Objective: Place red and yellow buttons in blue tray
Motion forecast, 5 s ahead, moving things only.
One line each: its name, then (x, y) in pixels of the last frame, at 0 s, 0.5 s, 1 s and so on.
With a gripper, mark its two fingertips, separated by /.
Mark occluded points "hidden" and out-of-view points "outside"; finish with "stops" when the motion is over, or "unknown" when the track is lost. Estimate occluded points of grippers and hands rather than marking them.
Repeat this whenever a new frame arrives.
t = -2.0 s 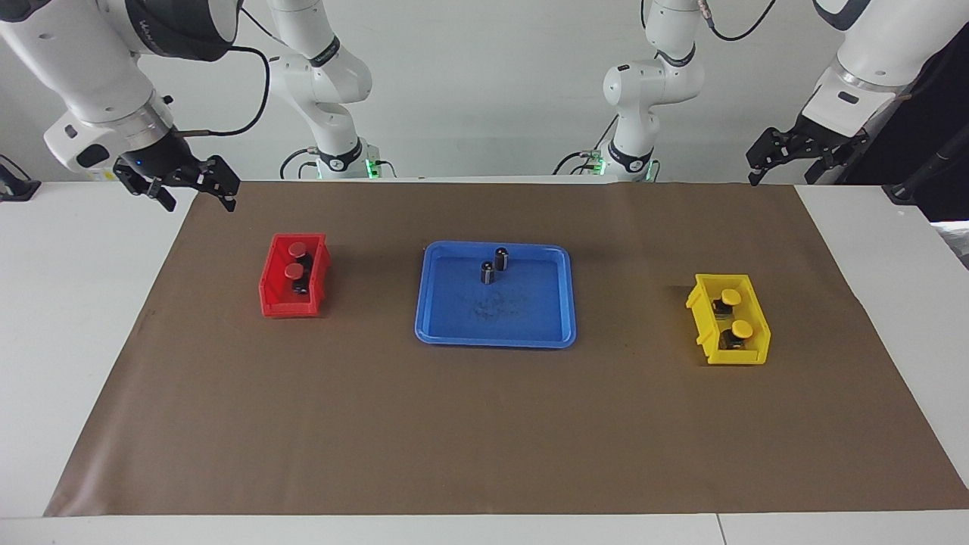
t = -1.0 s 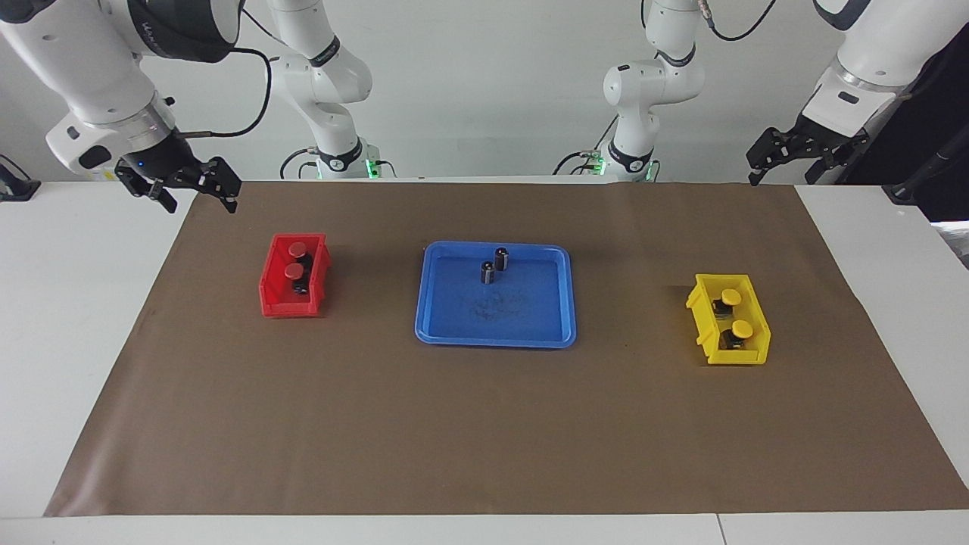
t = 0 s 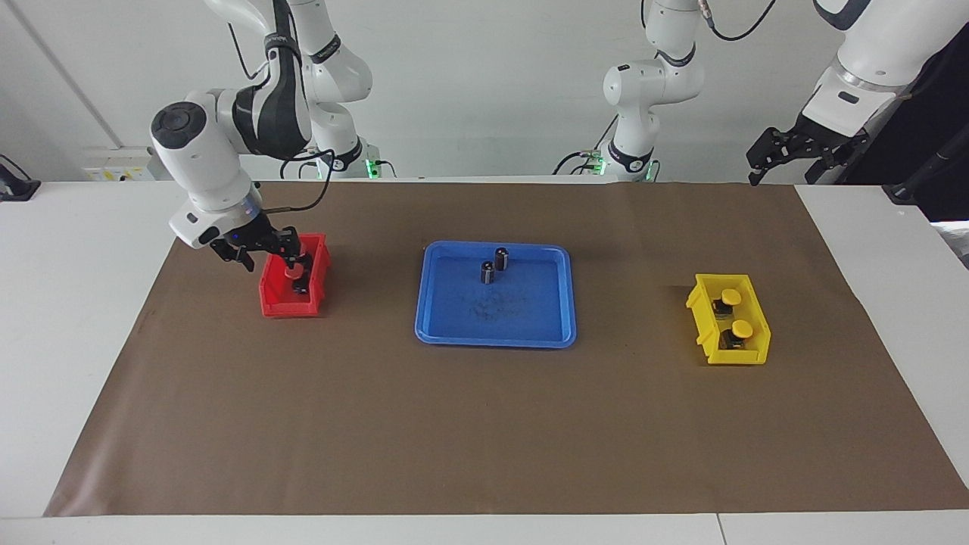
red button: (297, 279) (297, 279) (297, 279) (297, 279) (297, 279) (269, 267) (292, 261) (448, 274) (480, 288) (485, 293) (484, 295)
robot's left gripper: (757, 182)/(809, 180) (757, 182)/(809, 180) (757, 182)/(809, 180) (757, 182)/(809, 180) (757, 182)/(809, 180) (755, 229)/(804, 226) (732, 300)/(769, 298) (726, 331)/(759, 330) (731, 332)/(760, 330) (729, 332)/(755, 331) (739, 327)/(758, 326)
robot's right gripper: (253, 268)/(291, 266) (272, 274)/(303, 272) (276, 276)/(306, 273) (279, 278)/(306, 275) (284, 278)/(304, 276) (262, 269)/(281, 267) (294, 257)/(317, 255) (446, 272)/(467, 272) (475, 289)/(494, 289) (475, 295)/(493, 295) (445, 290)/(480, 291)

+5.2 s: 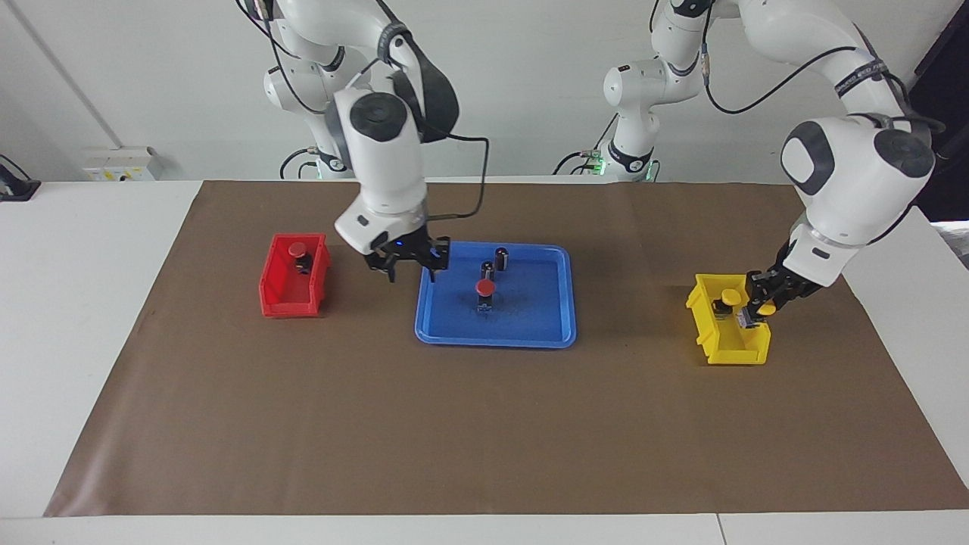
red button: (301, 257) (301, 257) (301, 257) (301, 257) (301, 257) (297, 255) (305, 255) (381, 265) (431, 283) (438, 294) (440, 297)
yellow button: (757, 313) (584, 300) (534, 303) stops
yellow button: (727, 303) (727, 303) (727, 303) (727, 303) (727, 303) (727, 303) (727, 303) (727, 303) (727, 303) (729, 300) (694, 295)
robot's left gripper: (754, 305)/(774, 302) (582, 297)/(601, 295) (524, 300)/(542, 297) (521, 303)/(540, 300) (554, 280)/(596, 272) (717, 295)/(757, 287) (731, 303)/(760, 299) (718, 302)/(746, 299) (721, 302)/(745, 300) (725, 303)/(742, 301) (763, 263)/(783, 261)
robot's right gripper: (370, 272)/(408, 272) (289, 244)/(323, 238) (274, 249)/(304, 242) (282, 257)/(308, 251) (285, 258)/(310, 253) (289, 257)/(307, 253) (271, 248)/(291, 243) (385, 261)/(406, 258) (417, 286)/(437, 283) (429, 296)/(447, 292) (433, 297)/(452, 293)

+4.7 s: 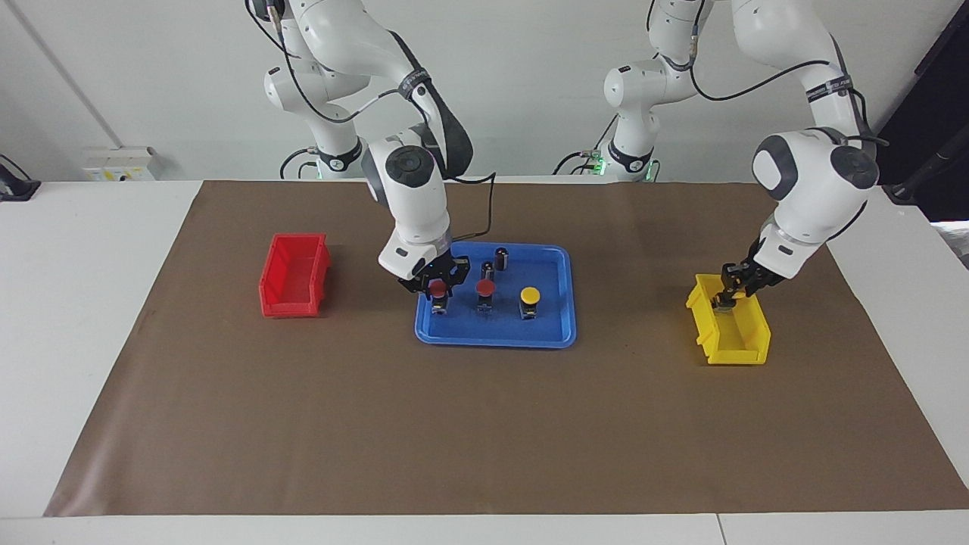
yellow button: (730, 298) (671, 292) (612, 287) (570, 285) (558, 291) stops
robot's left gripper: (732, 295)/(749, 293) (736, 266)/(756, 263) (624, 274)/(643, 271) (566, 286)/(584, 283) (551, 289)/(568, 287) (552, 294)/(569, 291) (548, 295)/(572, 291) (557, 290)/(596, 282) (667, 262)/(713, 260) (758, 224)/(807, 226) (757, 203)/(807, 208)
robot's right gripper: (429, 298)/(448, 294) (431, 297)/(455, 292) (353, 279)/(402, 277) (233, 234)/(284, 238) (154, 196)/(208, 199) stops

